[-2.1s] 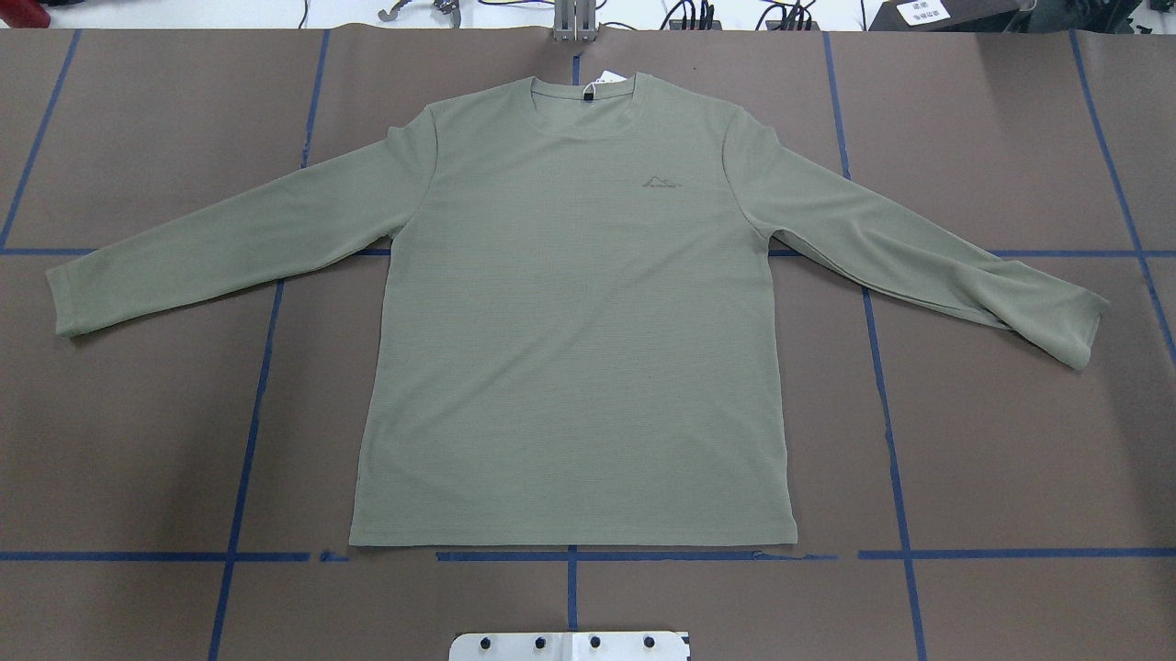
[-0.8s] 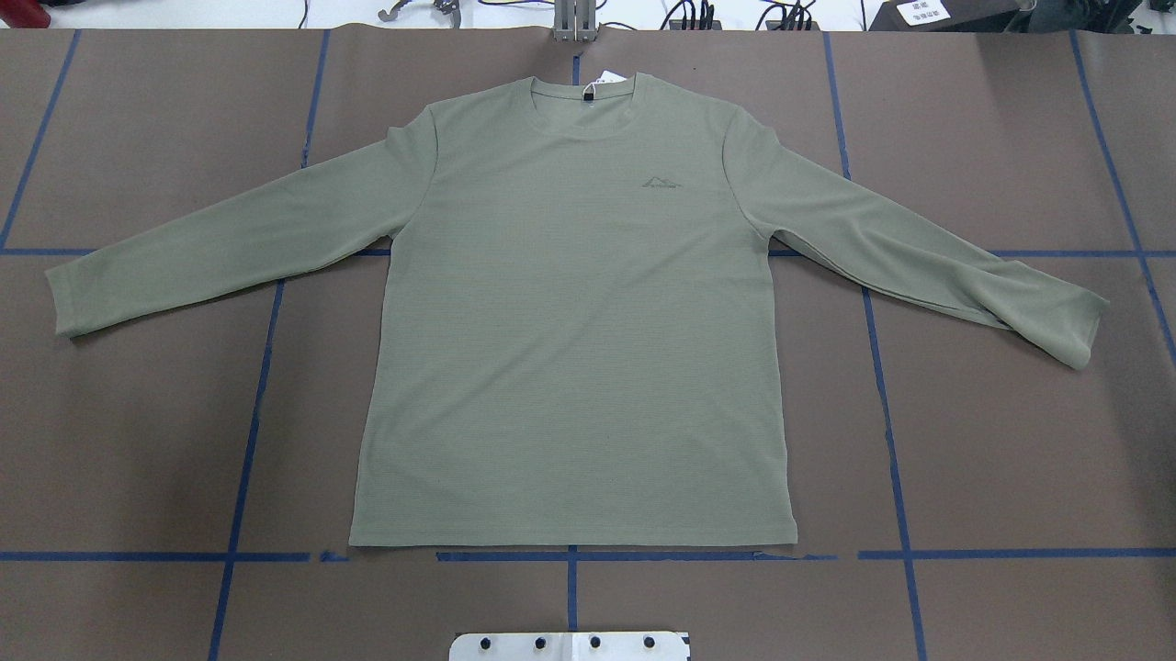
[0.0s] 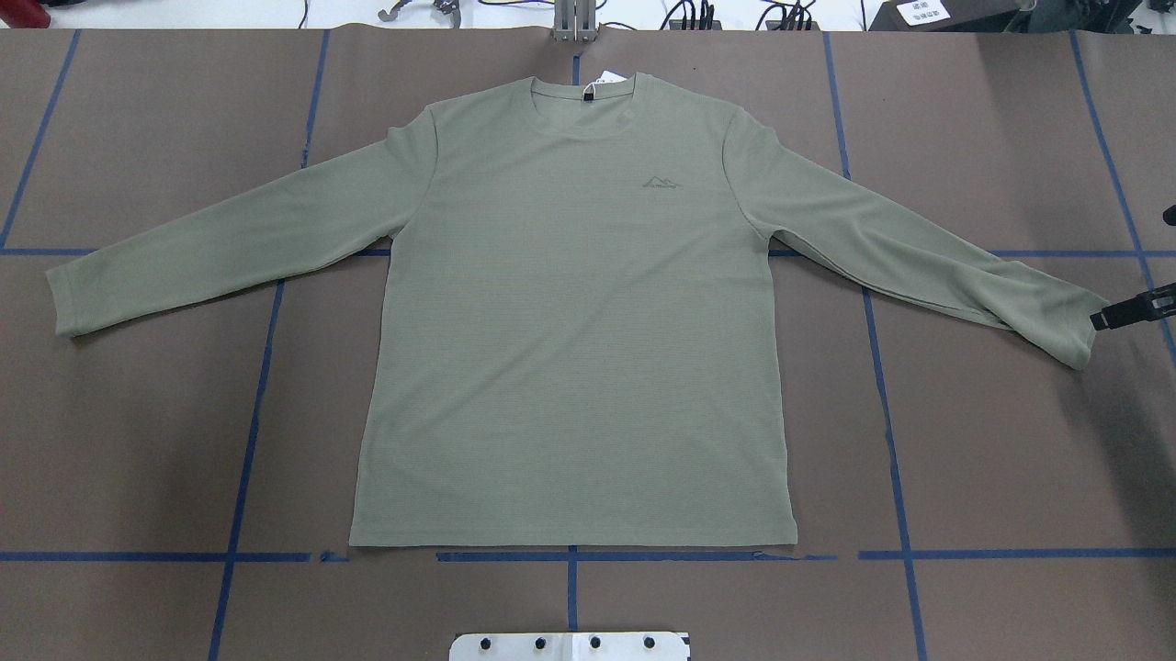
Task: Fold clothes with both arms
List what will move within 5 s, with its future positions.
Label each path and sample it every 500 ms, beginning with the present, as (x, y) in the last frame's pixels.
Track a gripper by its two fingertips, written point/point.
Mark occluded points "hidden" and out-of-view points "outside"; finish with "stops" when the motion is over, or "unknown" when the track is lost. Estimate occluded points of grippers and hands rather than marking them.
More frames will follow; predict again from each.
green long-sleeve shirt: (575, 308) (575, 308) (575, 308) (575, 308) (575, 308) (575, 308) (574, 308) (564, 307) (550, 307) stops
robot's right gripper: (1095, 323)/(1151, 307) (1070, 331)/(1123, 314) (1062, 330)/(1115, 313) (1064, 331)/(1108, 318) (1063, 330)/(1093, 321) (1052, 316)/(1054, 316) (1042, 290)/(1043, 289) (966, 207)/(967, 207) (743, 140)/(746, 141) (545, 152)/(547, 152) (469, 195)/(471, 195)

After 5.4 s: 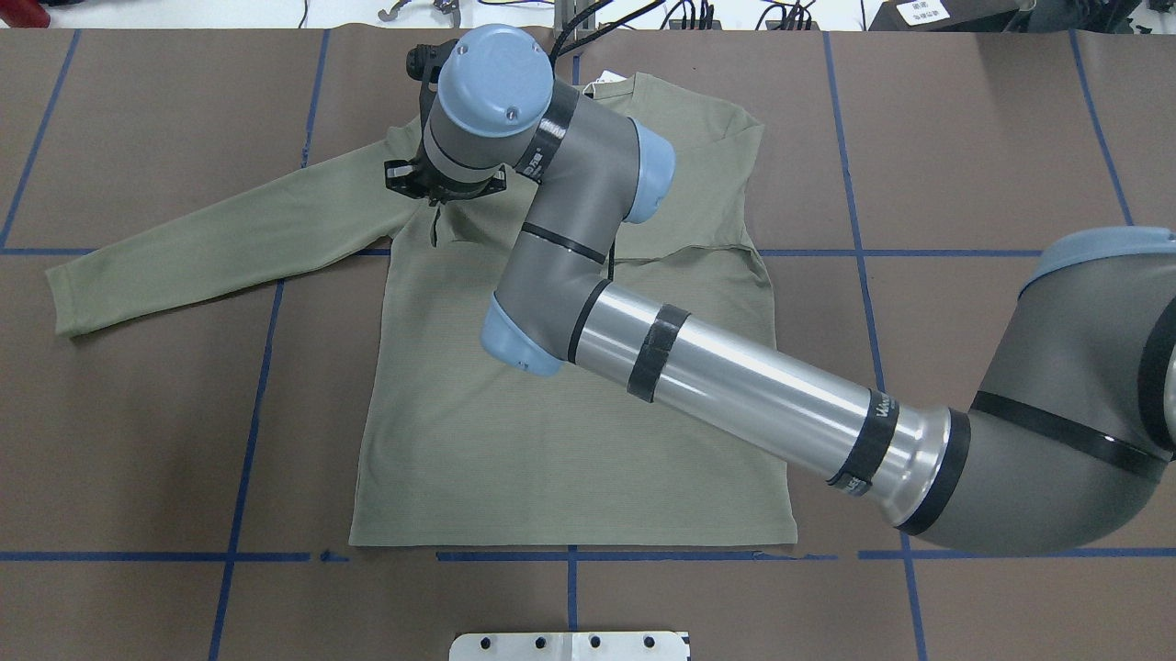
robot's left gripper: outside outside outside outside (8, 263)/(75, 250) (13, 286)/(81, 273) (21, 300)/(89, 289) (19, 306)/(87, 294) (20, 307)/(88, 296) (25, 307)/(87, 297) (31, 306)/(87, 297)
robot's right gripper: (434, 199)/(437, 199) (377, 230)/(420, 229) (383, 221)/(457, 224) (522, 194)/(595, 196) (689, 170)/(759, 163) (795, 180)/(862, 168) stops

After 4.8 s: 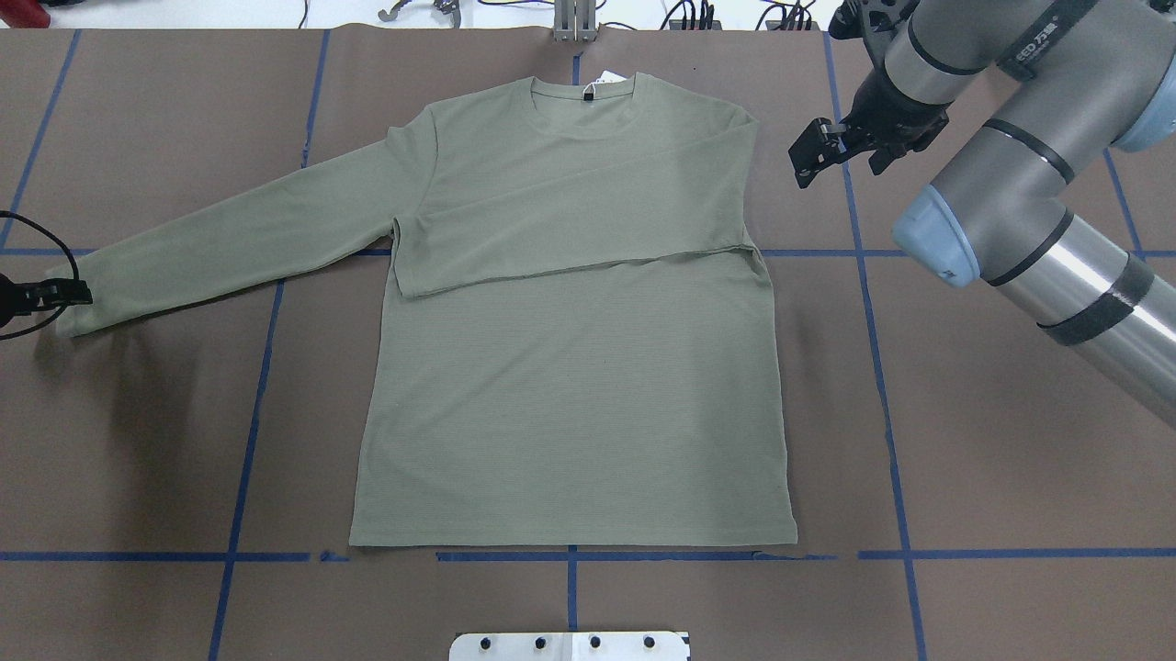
green long-sleeve shirt: (538, 312) (538, 312) (538, 312) (538, 312) (538, 312) (539, 312) (545, 312) (558, 316) (570, 321) stops
robot's left gripper: (29, 307)/(87, 297) (35, 306)/(86, 296) (36, 305)/(86, 296) (41, 305)/(85, 297) (63, 303)/(80, 300) (79, 299)/(81, 298) (132, 271)/(135, 271) (260, 168)/(262, 167) (422, 70)/(424, 68) (622, 104)/(624, 102) (652, 144)/(654, 143)
robot's right gripper: (801, 182)/(869, 170) (804, 185)/(872, 172) (806, 183)/(873, 171) (806, 183)/(874, 171) (807, 180)/(875, 167) (811, 178)/(879, 166) (835, 187)/(903, 177) (911, 228)/(981, 219) (963, 257)/(1035, 249) (973, 255)/(1045, 249) (973, 254)/(1046, 249)

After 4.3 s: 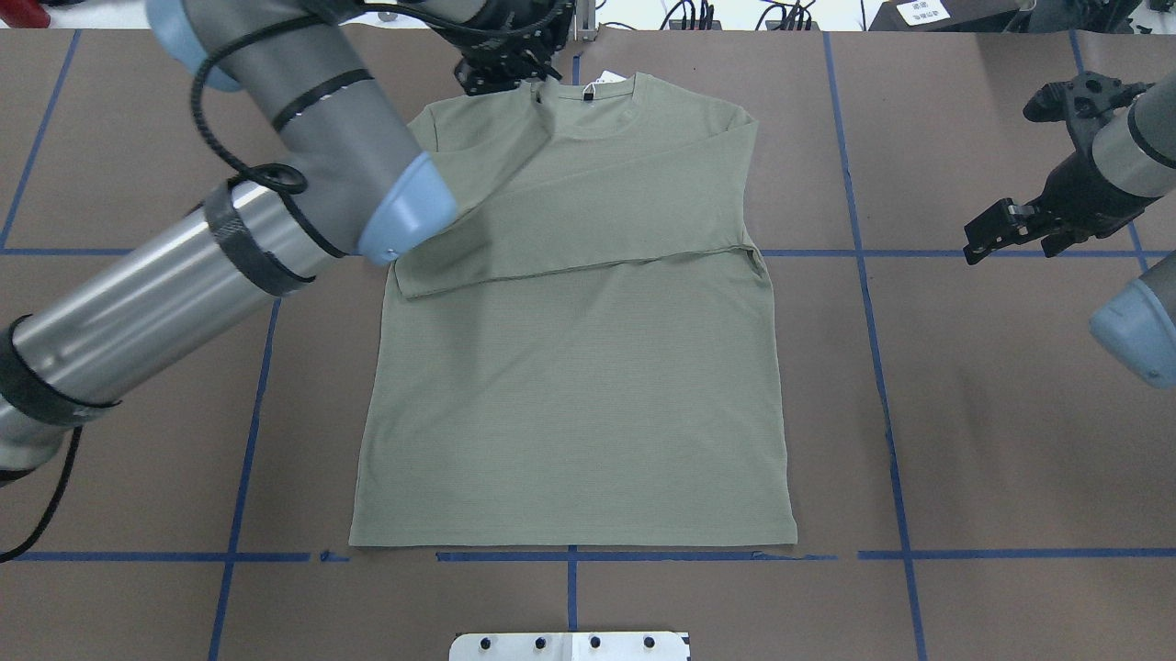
robot's left gripper: (550, 77)/(552, 76) (641, 124)/(643, 122) (696, 189)/(698, 187) (692, 254)/(733, 225) (601, 245)/(662, 210) (476, 252)/(543, 231) (349, 291)/(422, 282) (325, 306)/(399, 298) stops
robot's right gripper: (969, 257)/(1041, 250) (973, 255)/(1046, 249) (971, 253)/(1044, 247) (966, 248)/(1038, 242) (924, 251)/(995, 250) (833, 315)/(904, 320) (762, 420)/(833, 423) (747, 488)/(818, 486) (750, 506)/(821, 504) (748, 522)/(816, 519) (754, 524)/(810, 521)

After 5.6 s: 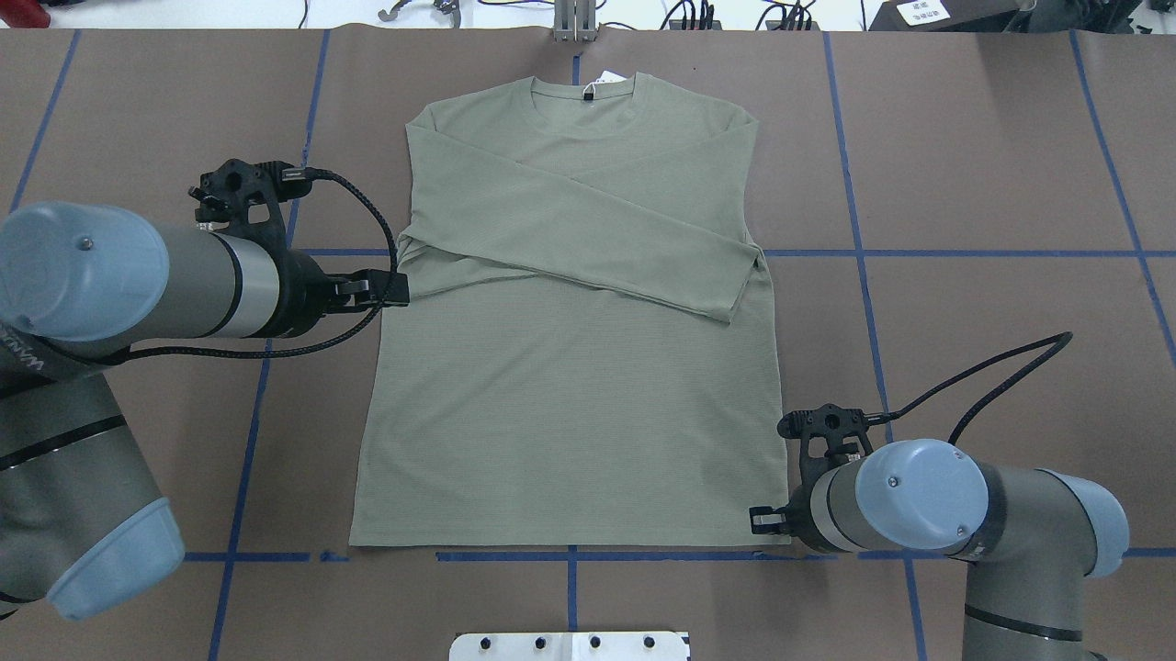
green long-sleeve shirt: (577, 323) (577, 323) (577, 323) (577, 323) (577, 323) (577, 323) (577, 323) (577, 323) (585, 354) (601, 406) (619, 440)
robot's left gripper: (327, 305)/(402, 296) (328, 309)/(403, 300) (337, 392)/(409, 375) (344, 481)/(415, 463) (325, 514)/(397, 496) (328, 527)/(394, 509) (346, 524)/(385, 514) (368, 518)/(370, 518) (363, 526)/(365, 526) (363, 618)/(365, 617) (367, 652)/(370, 651)
robot's right gripper: (775, 524)/(786, 524) (775, 530)/(777, 529) (760, 515)/(762, 515) (759, 501)/(761, 501) (759, 500)/(761, 500) (760, 499)/(762, 499) (762, 492)/(764, 492) (765, 486)/(767, 486) (796, 501)/(798, 501) (875, 591)/(878, 591) (897, 598)/(900, 599)

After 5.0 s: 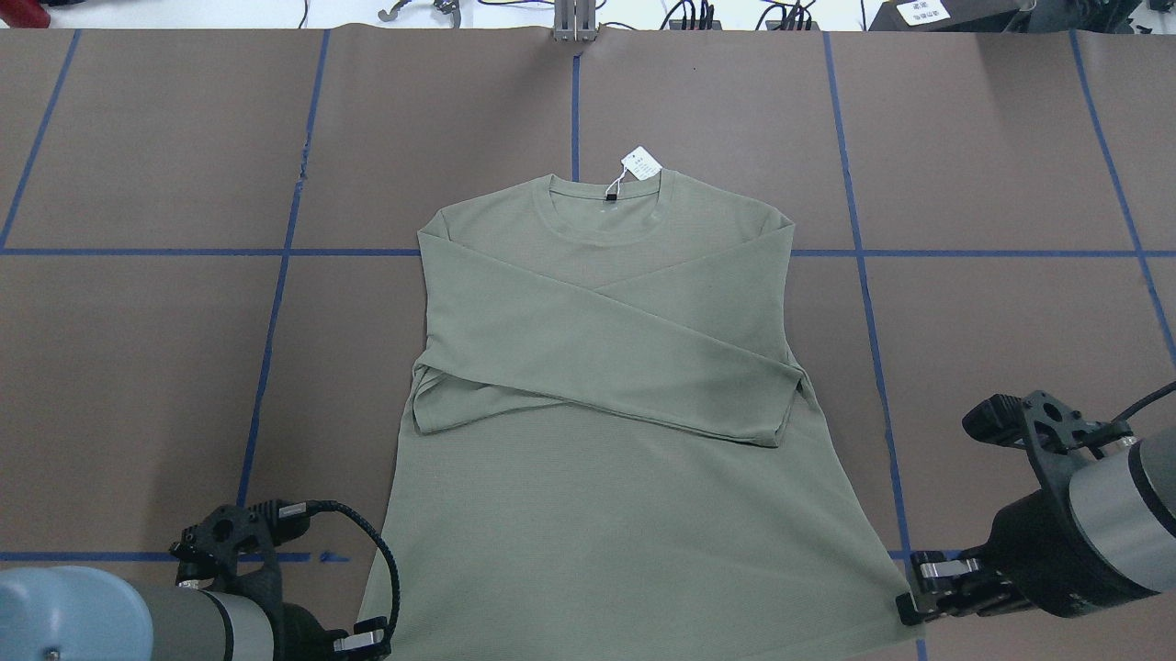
green long-sleeve shirt: (619, 446) (614, 366) (612, 336) (606, 316) (605, 310) stops
robot's left gripper: (365, 655)/(368, 654) (376, 515)/(378, 515) (385, 353)/(388, 352) (383, 241)/(385, 240) (404, 228)/(406, 228) (412, 227)/(413, 226) (411, 223)/(413, 222) (409, 224)/(411, 223) (416, 220)/(418, 219) (403, 226)/(430, 213) (389, 227)/(448, 200)
robot's right gripper: (900, 607)/(902, 607) (886, 469)/(888, 470) (854, 341)/(856, 342) (816, 260)/(818, 261) (795, 223)/(797, 224) (782, 207)/(784, 208) (785, 204)/(787, 205) (794, 196)/(796, 197) (789, 198)/(791, 198) (767, 194)/(794, 205) (756, 204)/(816, 226)

